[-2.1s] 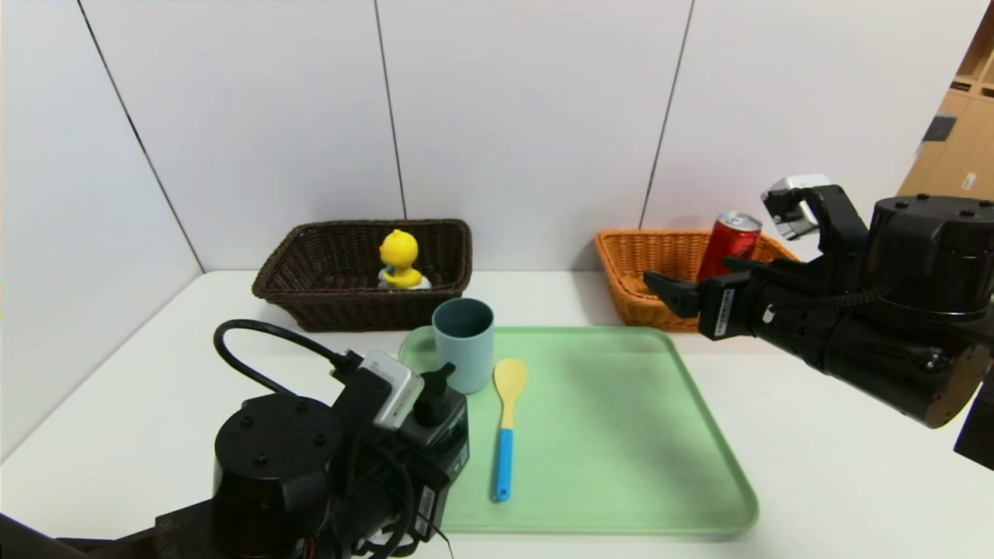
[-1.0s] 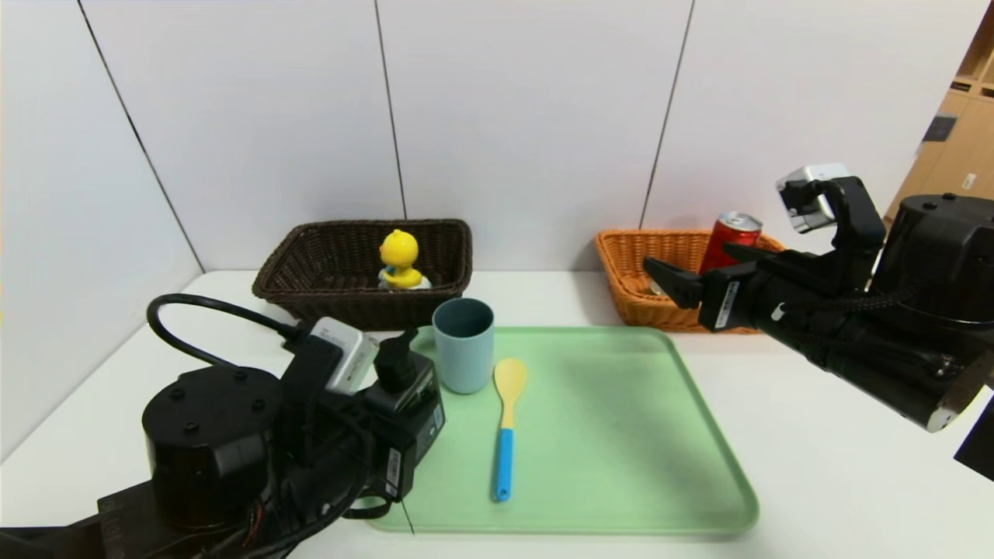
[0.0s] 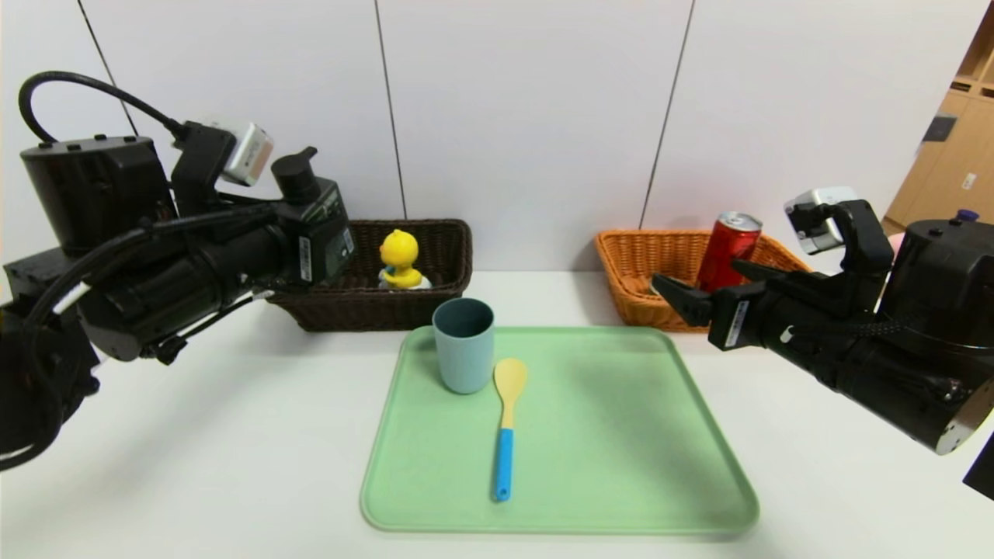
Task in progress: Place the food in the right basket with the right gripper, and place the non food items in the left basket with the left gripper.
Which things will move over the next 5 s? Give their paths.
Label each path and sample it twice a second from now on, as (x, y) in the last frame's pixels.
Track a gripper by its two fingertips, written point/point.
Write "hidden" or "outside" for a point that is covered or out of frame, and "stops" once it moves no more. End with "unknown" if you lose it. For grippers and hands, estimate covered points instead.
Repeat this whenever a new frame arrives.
dark pump bottle: (309, 213) (308, 219) (319, 230) (322, 226) (323, 232) (326, 234) (328, 238) (329, 248) (328, 255) stops
robot's left gripper: (316, 222)/(342, 229) (304, 215)/(326, 221) (317, 236)/(337, 242) (317, 224)/(337, 229) (319, 233)/(338, 239) (320, 235)/(339, 241) (329, 237)/(348, 243) (335, 245)/(353, 250) (334, 248)/(355, 255) (325, 238)/(365, 250) (307, 197)/(358, 215)

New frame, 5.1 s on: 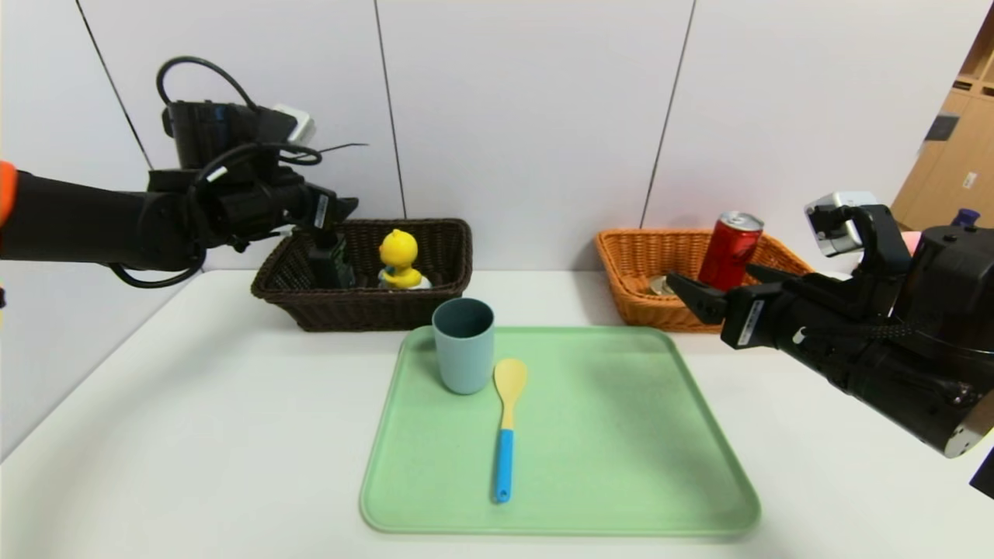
blue-grey cup: (464, 345) (464, 345) (464, 345) (464, 345) (464, 345) (464, 345) (464, 345) (464, 345) (463, 343) (450, 302) (405, 210)
robot's left gripper: (301, 189)/(355, 207) (305, 132)/(374, 151) (344, 263)/(413, 291) (378, 314)/(444, 345) (397, 360)/(458, 391) (412, 346)/(472, 377) (442, 329)/(501, 360) (457, 332)/(513, 362) (462, 334)/(501, 354) (460, 311)/(501, 331) (399, 209)/(443, 224)
robot's right gripper: (681, 280)/(753, 272) (683, 282)/(756, 274) (689, 289)/(763, 280) (688, 291)/(761, 282) (692, 292)/(765, 284) stops

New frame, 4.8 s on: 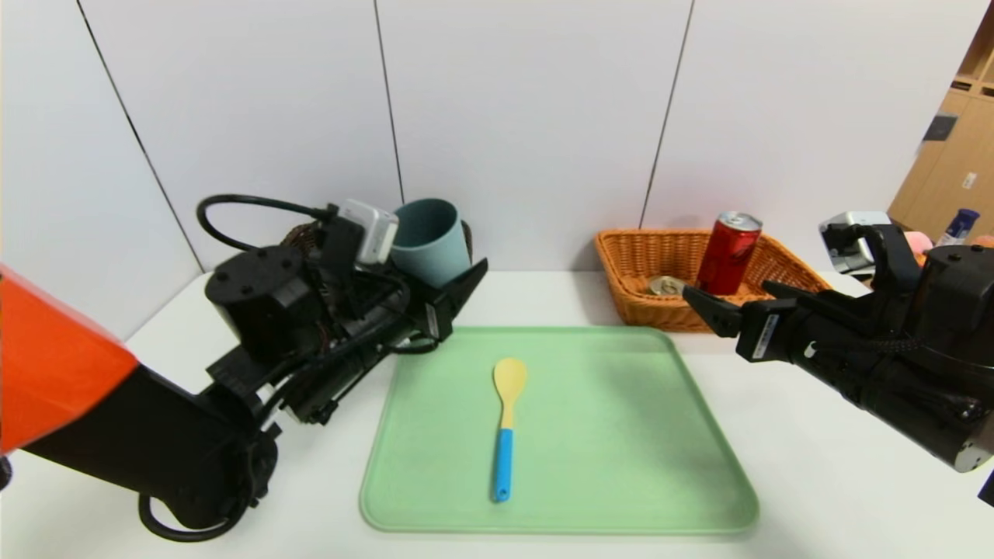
blue-grey cup: (430, 245) (366, 156) (398, 183) (437, 217) (439, 226) (433, 228) (426, 231) (421, 241) (416, 253) (412, 264) hidden
yellow duck toy: hidden (402, 264) (402, 264) (402, 264) (395, 263) (387, 262) (379, 261) hidden hidden hidden (363, 259)
robot's left gripper: (441, 254)/(486, 273) (365, 167)/(408, 179) (415, 191)/(454, 204) (443, 221)/(479, 234) (430, 239)/(464, 252) (416, 241)/(450, 254) (415, 237)/(449, 250) (410, 226)/(451, 241) (421, 177)/(473, 191) (427, 238)/(493, 253) (456, 363)/(537, 380)

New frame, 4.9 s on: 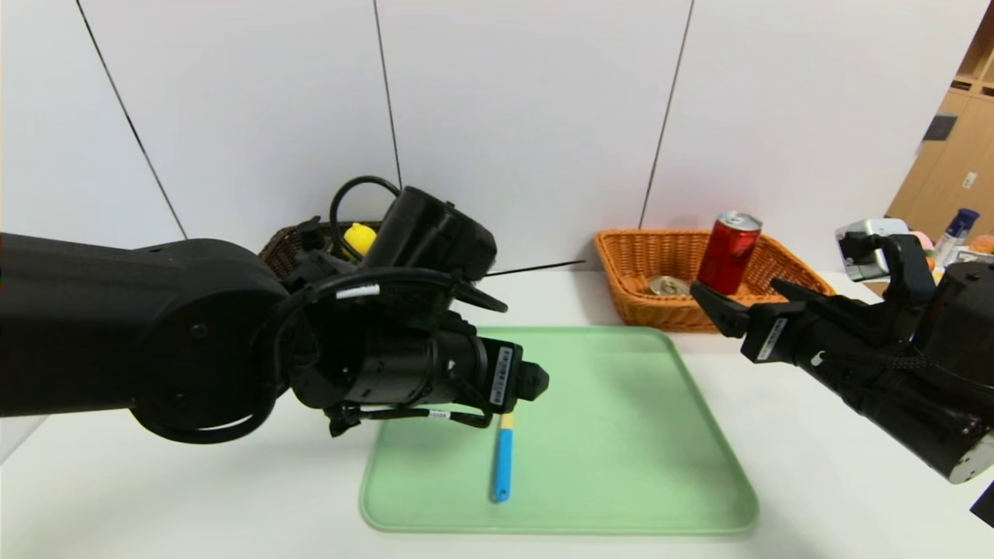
wooden spoon with blue handle: (506, 427) (506, 427) (506, 427) (506, 427) (504, 428) (496, 430) (483, 441) (417, 280) (360, 217) (340, 213) (345, 232)
robot's left gripper: (451, 353)/(531, 370) (464, 400)/(541, 422) (469, 414)/(541, 437) (463, 417)/(536, 442) (466, 414)/(535, 438) (498, 424)/(504, 425) (497, 420)/(500, 422) (448, 277)/(451, 277) (332, 163)/(334, 164) (349, 204)/(351, 204) (356, 228)/(358, 228)

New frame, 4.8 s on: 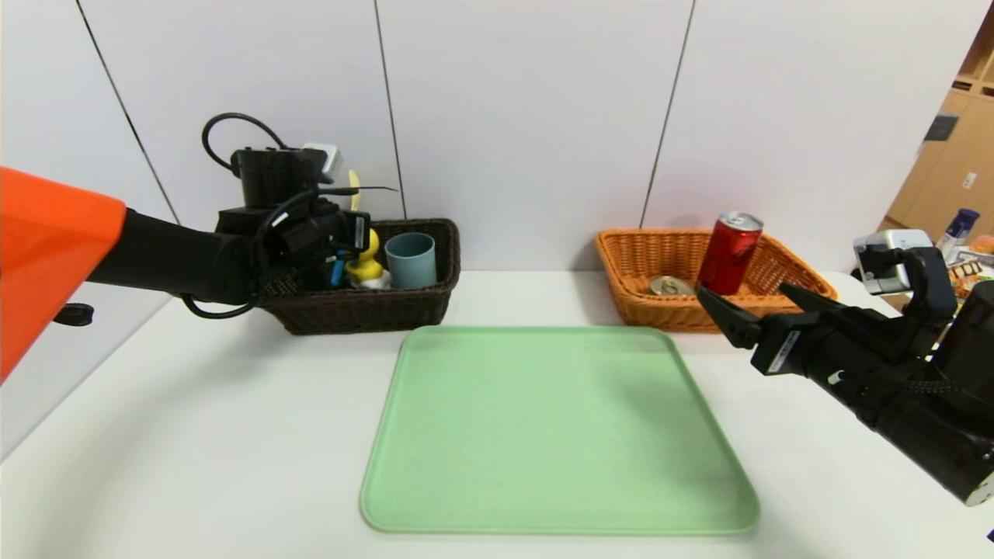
wooden spoon with blue handle: (346, 227) (344, 239) (342, 252) (340, 264) stops
robot's left gripper: (354, 220)/(357, 220) (354, 227)/(359, 228) (336, 202)/(374, 206) (285, 133)/(345, 137) (100, 270)/(197, 286) outside/(111, 443) outside outside outside outside outside
robot's right gripper: (710, 298)/(785, 293) (707, 299)/(780, 294) (708, 301)/(781, 297) (719, 284)/(794, 281) (839, 273)/(935, 272) (965, 378)/outside outside outside outside stops

